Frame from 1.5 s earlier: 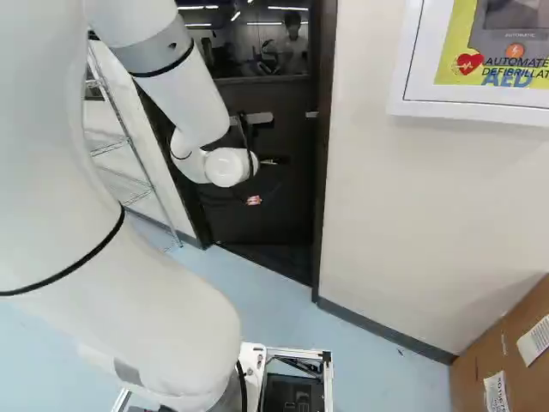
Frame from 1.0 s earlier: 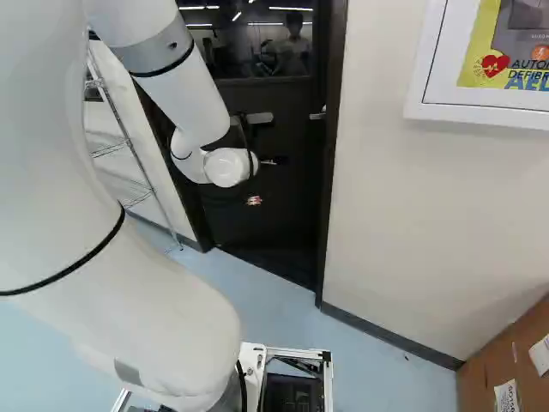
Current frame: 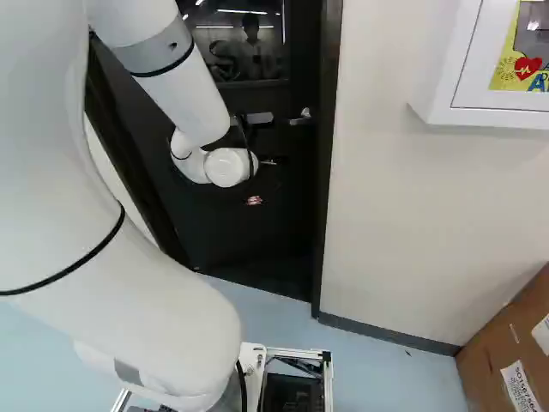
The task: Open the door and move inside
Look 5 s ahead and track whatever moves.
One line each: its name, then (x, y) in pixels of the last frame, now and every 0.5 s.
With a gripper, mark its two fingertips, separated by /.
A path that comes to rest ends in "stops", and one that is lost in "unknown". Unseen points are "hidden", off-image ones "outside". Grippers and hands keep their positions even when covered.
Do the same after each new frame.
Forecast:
dark door with window: (221, 124) (211, 128) (202, 132) (193, 136) (190, 136) (187, 136) (184, 136) (180, 136) (176, 135) (171, 134) (166, 133)
gripper: (225, 153)/(287, 156) (225, 153)/(287, 156) (225, 153)/(287, 156) (225, 152)/(286, 156) (225, 150)/(284, 153) (225, 147)/(281, 151) (224, 145)/(277, 148) (221, 142)/(269, 144) (218, 139)/(262, 142) (214, 138)/(255, 140) (208, 136)/(247, 139)

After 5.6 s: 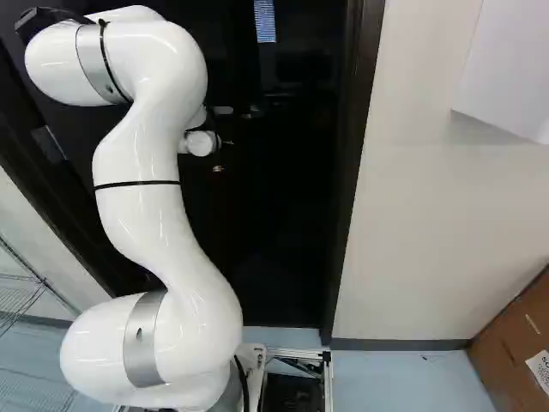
dark door with window: (160, 132) (154, 131) (149, 131) (143, 130) (137, 130) (132, 130) (125, 130) (118, 130) (114, 130) stops
gripper: (200, 136)/(237, 138) (192, 137)/(228, 139) (184, 137)/(219, 139) (176, 138)/(210, 140) (167, 139)/(202, 141) (160, 140)/(194, 142) (153, 141)/(187, 142) (146, 142)/(180, 143) (145, 142)/(179, 143) (146, 142)/(180, 143) (151, 141)/(187, 142)

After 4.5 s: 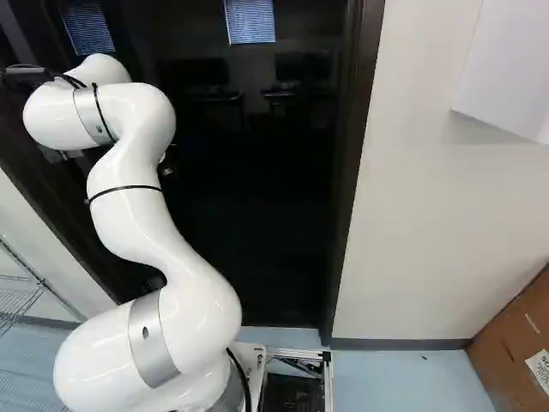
gripper: (146, 142)/(180, 143) (151, 141)/(187, 142) (156, 140)/(194, 141) (161, 139)/(201, 141) (166, 139)/(209, 141) (170, 140)/(217, 142) (174, 142)/(226, 144) (176, 145)/(234, 147) (178, 148)/(240, 149) (179, 152)/(246, 153) (178, 154)/(250, 155)

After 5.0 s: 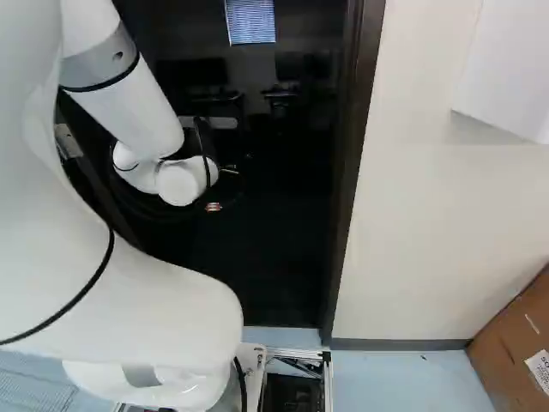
dark door with window: (106, 130) (107, 131) (108, 133) (103, 136) (96, 143) (87, 152) (77, 164) (68, 174) (60, 185) (50, 198) (39, 214)

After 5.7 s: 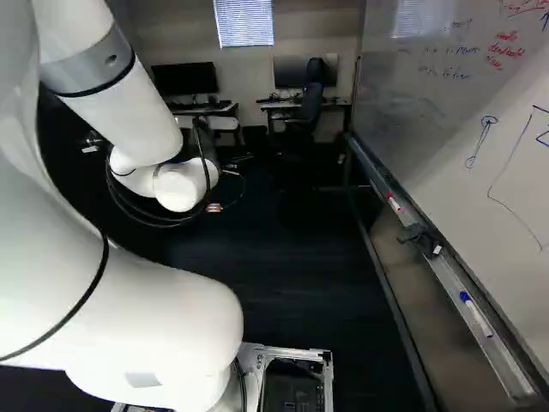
dark door with window: (27, 233) (20, 251) (13, 272) hidden hidden hidden hidden hidden hidden hidden hidden
gripper: (178, 154)/(251, 155) (178, 154)/(251, 155) (178, 154)/(251, 155) (178, 154)/(251, 155) (178, 154)/(251, 155) (178, 154)/(251, 155) (178, 154)/(251, 155) (178, 154)/(251, 155) (181, 160)/(255, 160) (185, 166)/(259, 166) (188, 172)/(263, 172)

